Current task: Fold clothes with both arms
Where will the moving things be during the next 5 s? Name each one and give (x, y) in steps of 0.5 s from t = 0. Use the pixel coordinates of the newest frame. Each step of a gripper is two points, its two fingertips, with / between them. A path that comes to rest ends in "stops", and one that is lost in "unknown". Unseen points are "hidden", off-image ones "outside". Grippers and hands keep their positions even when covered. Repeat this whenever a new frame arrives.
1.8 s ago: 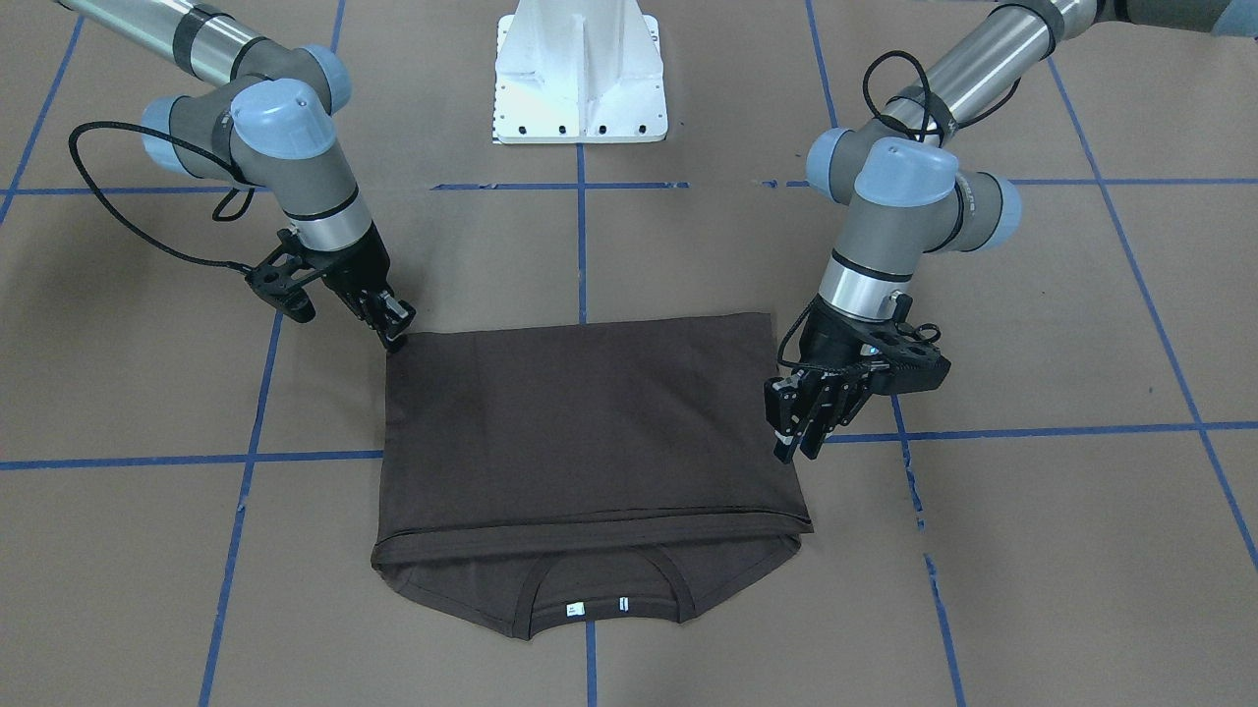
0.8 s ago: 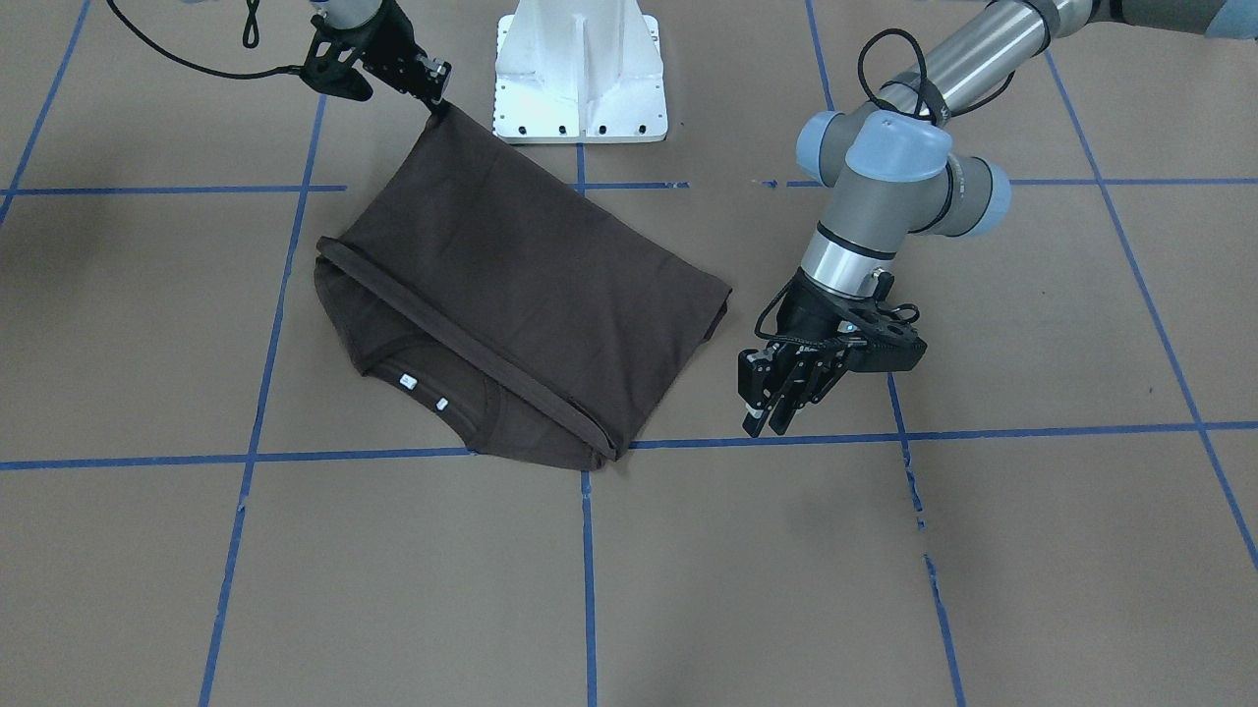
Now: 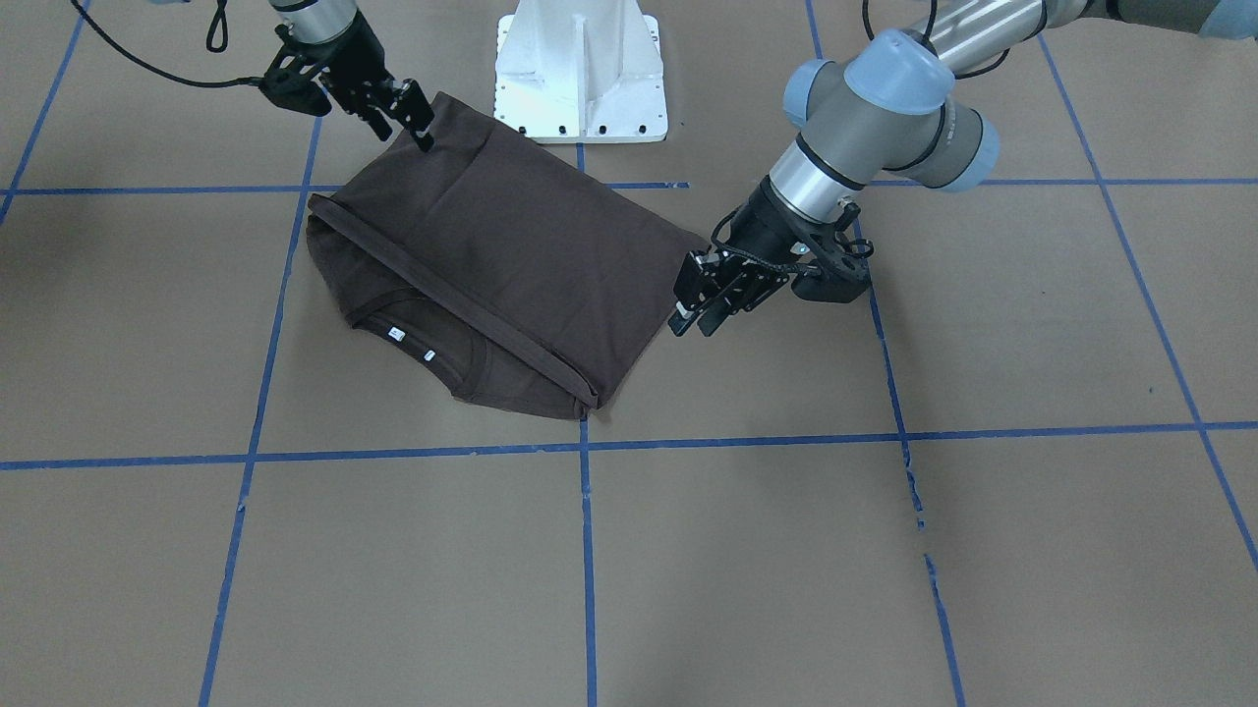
dark brown T-shirt: (499, 263) (499, 263) (499, 263) (501, 264) (502, 265) (528, 299) (571, 358) (614, 416) (621, 426) stops
robot's left gripper: (701, 333)/(675, 333) (693, 262)/(669, 267) (702, 239)/(678, 248) (703, 233)/(683, 241) (695, 242)/(694, 242) (713, 268)/(712, 268) (753, 414)/(752, 414) (753, 563)/(751, 563) (789, 476)/(763, 483) (818, 456)/(793, 463) (820, 456)/(795, 463)
robot's right gripper: (427, 154)/(390, 146) (376, 260)/(326, 246) (363, 295)/(314, 277) (358, 303)/(309, 284) (351, 308)/(302, 288) (351, 308)/(302, 288) (378, 302)/(329, 286) (435, 302)/(383, 288) (528, 352)/(469, 331) (585, 336)/(519, 320) (597, 299)/(533, 288)

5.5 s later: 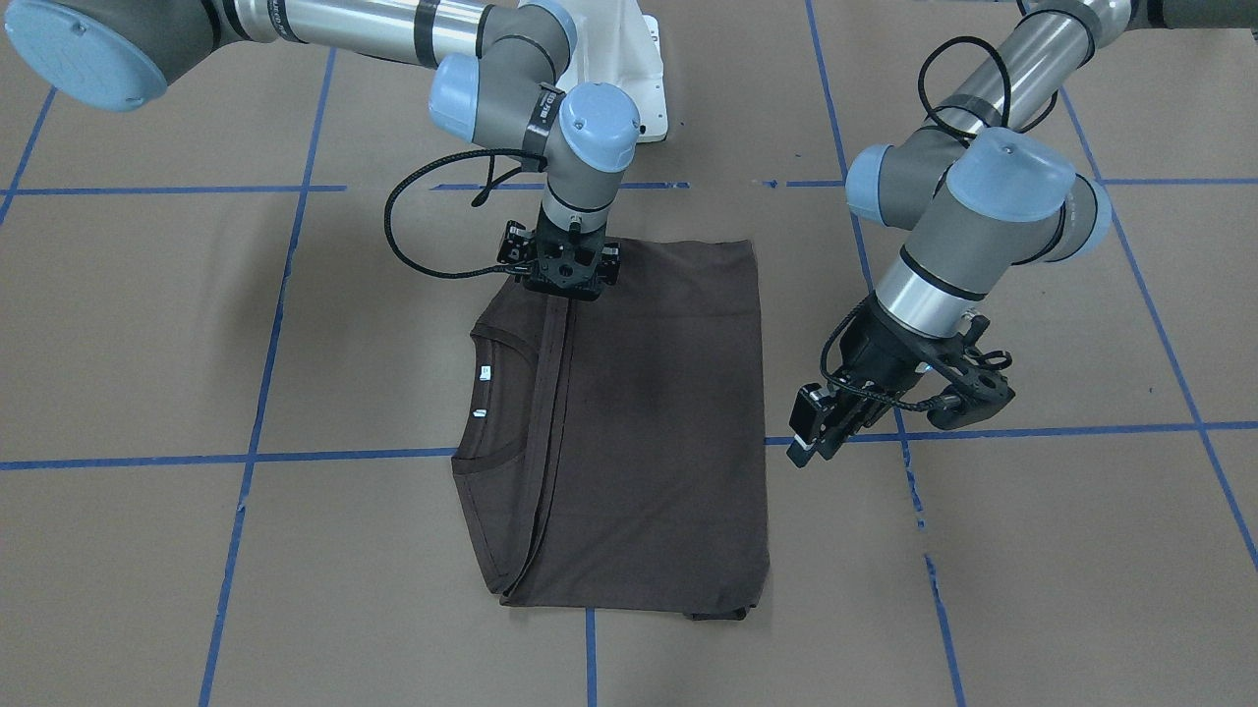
robot's left gripper: (820, 455)/(795, 462) (818, 454)/(793, 461) (818, 454)/(793, 461) (816, 453)/(791, 460) (816, 453)/(791, 459) (816, 448)/(791, 453) (814, 445)/(789, 450) (811, 441)/(786, 446) (817, 440)/(792, 445) (827, 432)/(802, 437) (829, 429)/(804, 435)
robot's right gripper: (582, 292)/(520, 280) (529, 280)/(466, 269) (475, 259)/(409, 249) (527, 258)/(460, 252) (573, 295)/(508, 290) (531, 321)/(465, 313) (510, 294)/(442, 285) (552, 278)/(494, 256) (565, 246)/(521, 222) (564, 248)/(526, 225) (564, 257)/(527, 234)

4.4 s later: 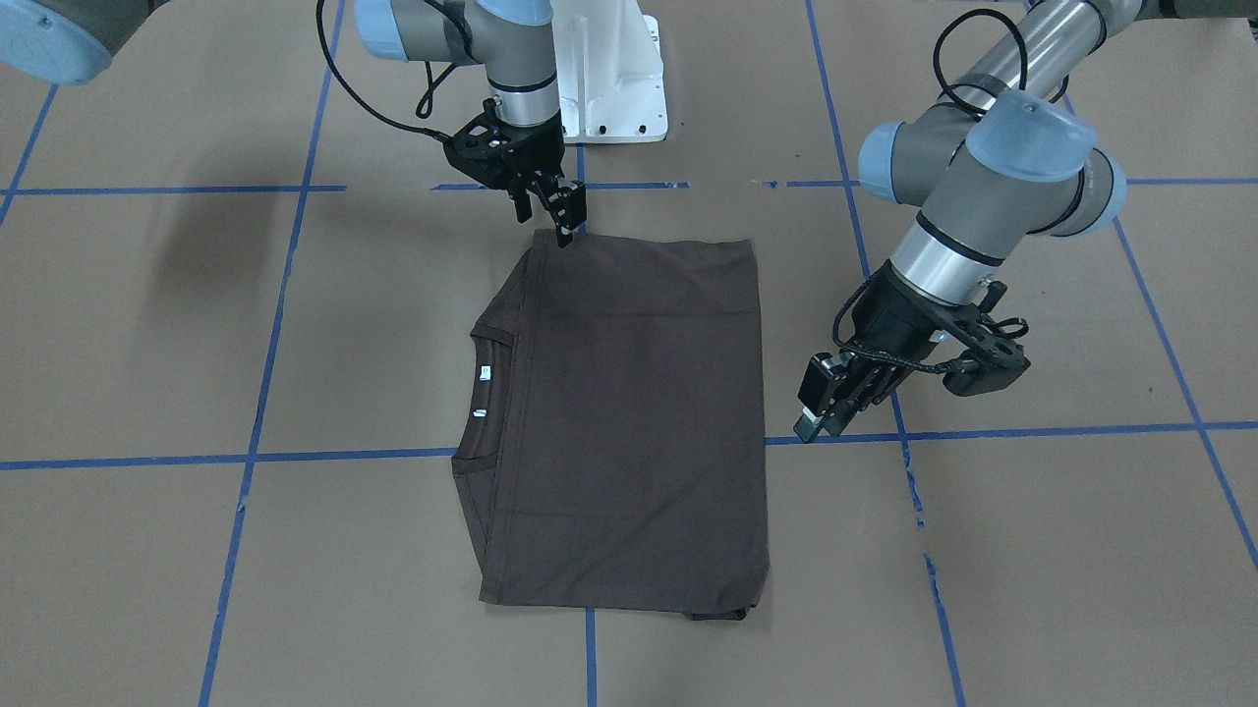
dark brown T-shirt: (621, 426) (621, 426) (621, 426) (621, 426) (621, 426) (621, 426) (621, 426) (621, 425) (615, 417) (605, 403) (596, 391)
robot's left gripper: (827, 433)/(801, 438) (828, 429)/(803, 435) (830, 428)/(805, 434) (831, 428)/(806, 434) (831, 428)/(807, 434) (833, 427)/(809, 433) (833, 427)/(808, 433) (833, 426)/(808, 432) (810, 405)/(787, 412) (714, 290)/(694, 295) (698, 230)/(679, 236)
robot's right gripper: (564, 247)/(526, 224) (563, 255)/(526, 232) (568, 264)/(531, 241) (567, 263)/(532, 241) (563, 264)/(533, 244) (560, 262)/(534, 244) (554, 256)/(542, 248) (552, 248)/(551, 248) (542, 228)/(541, 227) (511, 214)/(510, 213) (506, 215)/(504, 214)

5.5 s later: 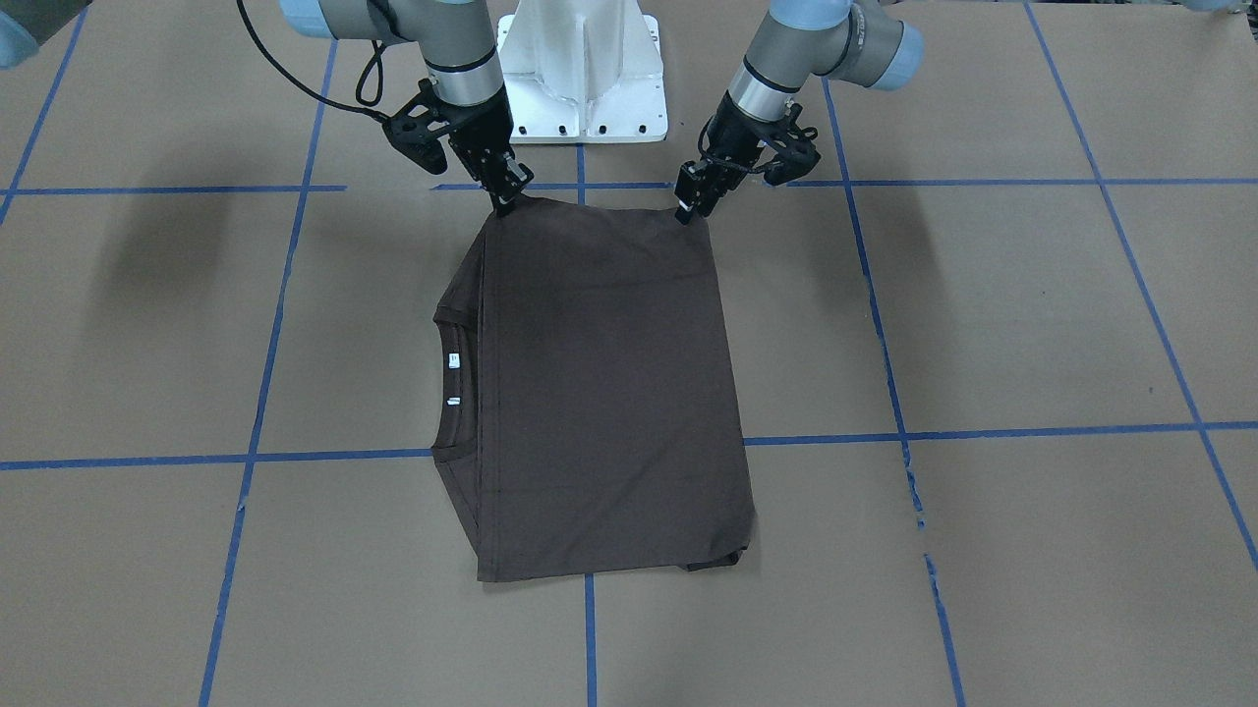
dark brown T-shirt: (596, 391) (596, 391) (596, 391) (596, 391) (596, 391) (596, 391) (596, 391) (595, 390) (594, 389) (590, 378) (582, 365)
robot's left gripper: (698, 216)/(678, 223) (701, 210)/(681, 218) (695, 204)/(678, 211) (681, 204)/(681, 204) (680, 199)/(680, 199) (700, 210)/(683, 216) (708, 217)/(690, 224) (702, 214)/(687, 220) (690, 215)/(690, 216) (684, 201)/(683, 201) (661, 151)/(660, 151)
robot's right gripper: (505, 215)/(504, 214) (506, 215)/(504, 214) (506, 215)/(505, 214) (506, 215)/(504, 214) (506, 215)/(505, 214) (506, 215)/(505, 214) (507, 214)/(505, 213) (507, 214)/(505, 213) (505, 214)/(504, 213) (491, 214)/(490, 213) (478, 179)/(476, 178)

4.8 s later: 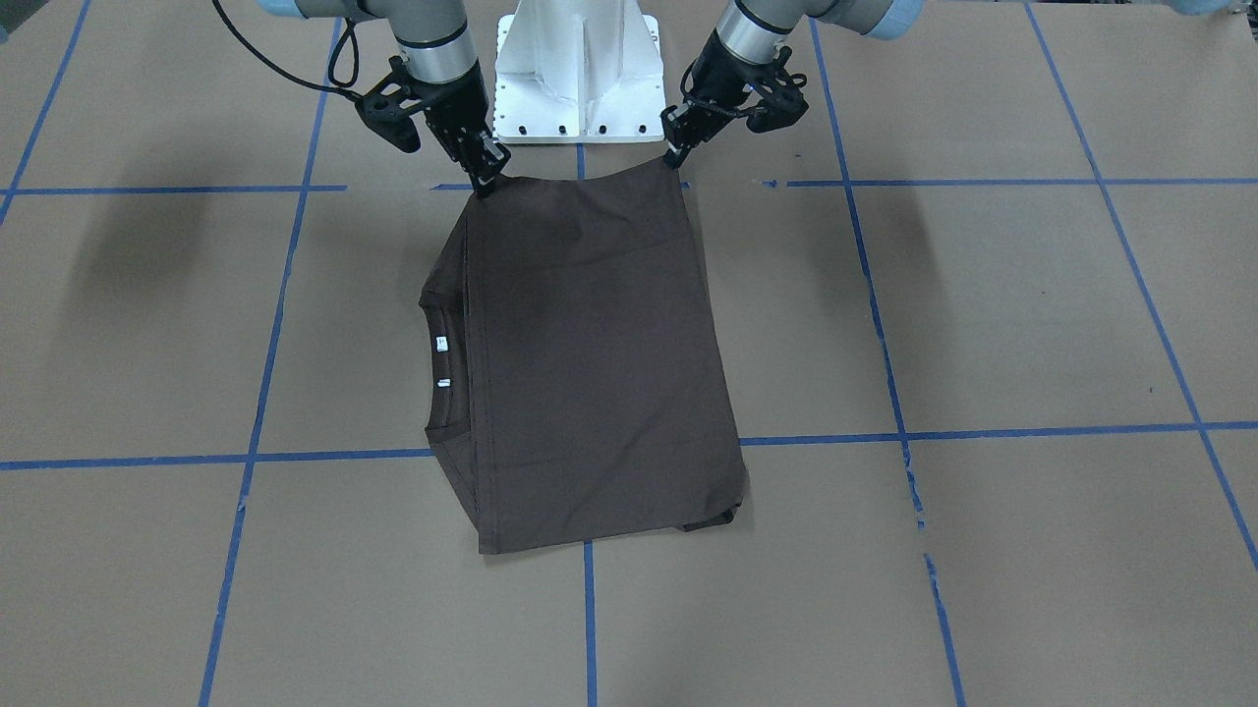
dark brown T-shirt: (584, 363) (579, 369) (575, 374) (570, 379) (575, 388) (581, 398) (580, 405) stops
robot's left gripper: (669, 169)/(669, 169) (650, 125)/(649, 126) (671, 187)/(671, 187) (698, 287)/(698, 287) (720, 344)/(719, 344) (732, 405)/(731, 406) (754, 449)/(725, 456) (811, 446)/(745, 455) (958, 432)/(883, 421) outside/(1210, 424) outside
robot's right gripper: (486, 197)/(485, 196) (469, 150)/(468, 149) (461, 226)/(460, 225) (458, 324)/(457, 322) (474, 393)/(473, 391) (482, 425)/(480, 424) (485, 474)/(468, 459) (429, 519)/(377, 473) (234, 511)/(174, 477) outside outside

